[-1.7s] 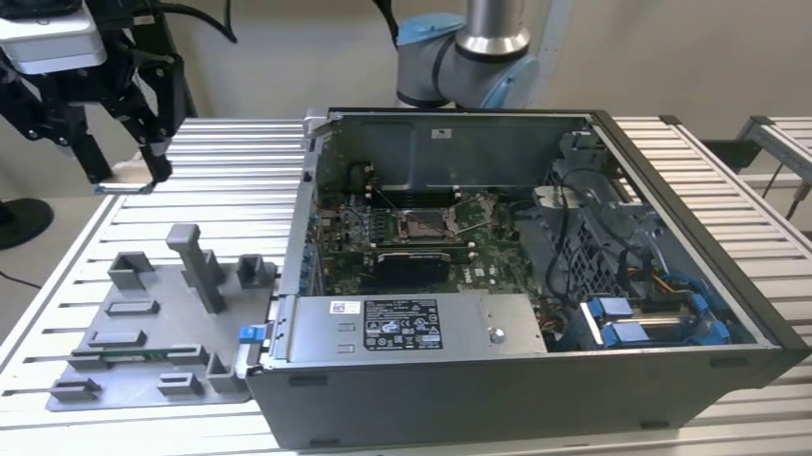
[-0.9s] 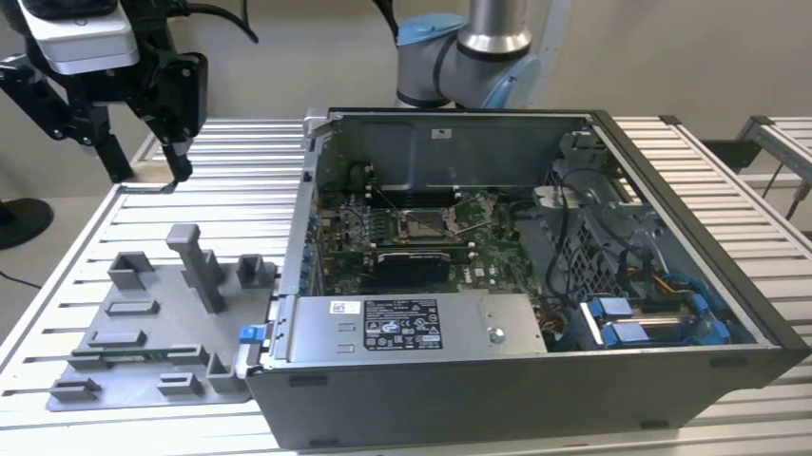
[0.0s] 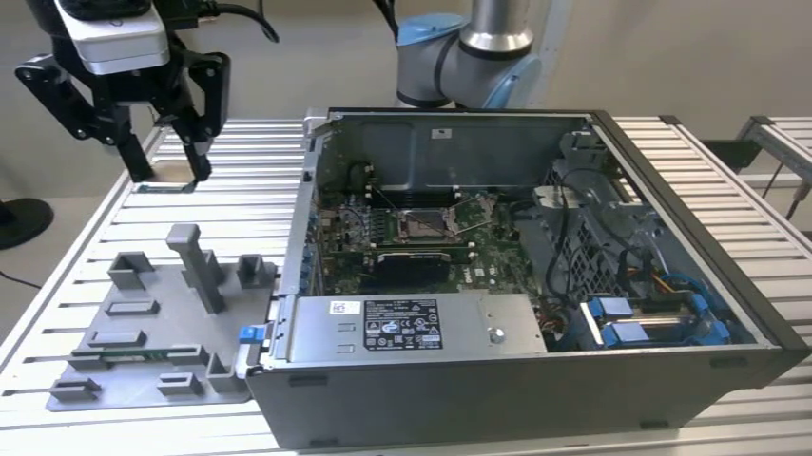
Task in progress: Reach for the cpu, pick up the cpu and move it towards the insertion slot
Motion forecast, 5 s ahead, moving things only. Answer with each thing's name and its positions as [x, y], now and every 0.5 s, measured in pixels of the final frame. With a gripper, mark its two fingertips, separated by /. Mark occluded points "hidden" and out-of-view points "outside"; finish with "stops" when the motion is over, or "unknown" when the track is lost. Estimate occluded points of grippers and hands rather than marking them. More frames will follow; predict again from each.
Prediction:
square silver CPU chip: [169, 176] [179, 176] [192, 175] [204, 175] [213, 175] [228, 174] [244, 174] [258, 174] [273, 172] [287, 172] [302, 172]
gripper: [176, 179]/[176, 179] [186, 179]/[186, 179] [196, 178]/[196, 178] [206, 178]/[206, 178] [219, 178]/[219, 178] [233, 178]/[233, 178] [248, 178]/[248, 178] [262, 177]/[262, 177] [276, 177]/[276, 177] [290, 177]/[290, 177] [304, 177]/[304, 177]

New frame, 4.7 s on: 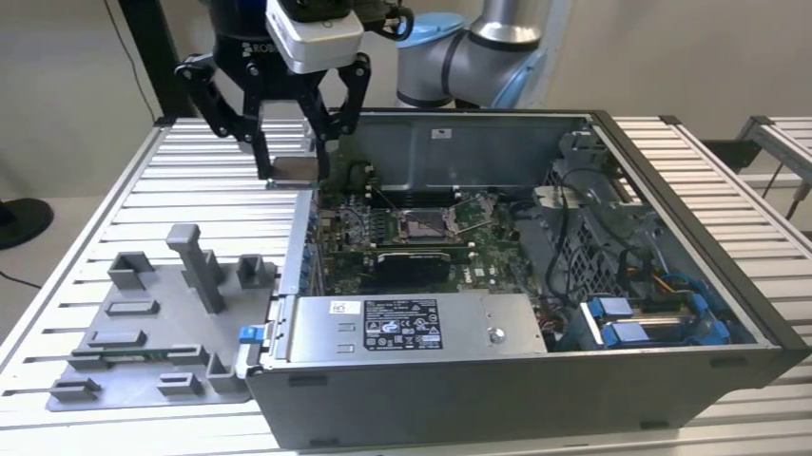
square silver CPU chip: [293, 172] [308, 172] [322, 171] [336, 171] [349, 171] [362, 171] [374, 171] [387, 170] [400, 170] [412, 170] [424, 169]
gripper: [296, 177]/[296, 177] [309, 177]/[309, 177] [322, 176]/[322, 176] [335, 176]/[335, 176] [348, 176]/[348, 176] [361, 176]/[361, 176] [373, 176]/[373, 176] [385, 175]/[385, 175] [397, 175]/[397, 175] [410, 175]/[410, 175] [421, 175]/[421, 175]

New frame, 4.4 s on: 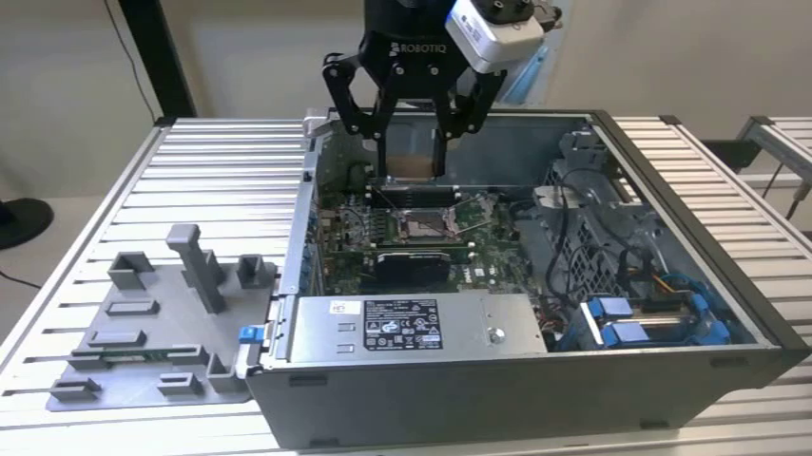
square silver CPU chip: [410, 170] [422, 169] [433, 169] [445, 168] [458, 168] [471, 167] [478, 165] [482, 162] [486, 159] [490, 156] [485, 147]
gripper: [407, 175]/[407, 175] [419, 175]/[419, 175] [430, 175]/[430, 175] [442, 174]/[442, 174] [453, 174]/[453, 174] [465, 174]/[465, 174] [480, 174]/[480, 174] [490, 174]/[490, 174] [490, 172]/[490, 172] [486, 161]/[486, 161] [481, 151]/[481, 151]

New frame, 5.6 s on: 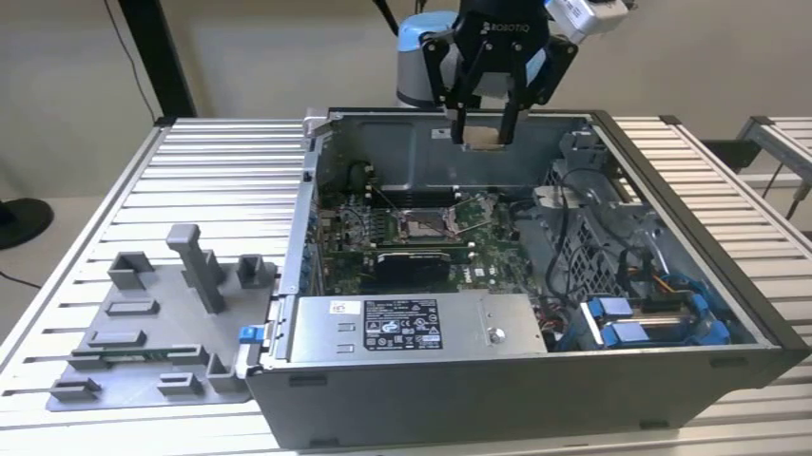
square silver CPU chip: [482, 138] [480, 134] [478, 131] [478, 129] [477, 127] [477, 126] stops
gripper: [479, 143]/[479, 143] [477, 138]/[477, 138] [476, 135]/[476, 135] [475, 133]/[475, 133] [475, 131]/[475, 131] [474, 129]/[474, 129] stops

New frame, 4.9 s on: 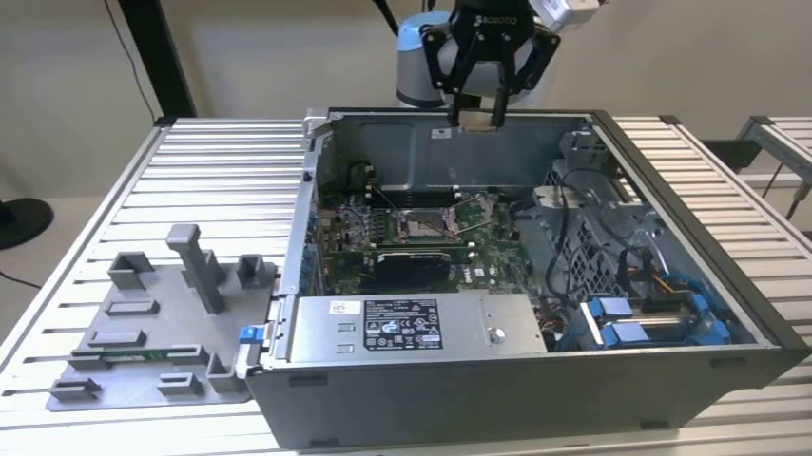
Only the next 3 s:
square silver CPU chip: [476, 122] [470, 117] [465, 112] [461, 108] [457, 105] [453, 103] [448, 102]
gripper: [474, 124]/[474, 124] [469, 121]/[469, 121] [464, 115]/[464, 115] [460, 109]/[460, 109] [457, 104]/[457, 104] [455, 102]/[455, 102] [449, 102]/[449, 102]

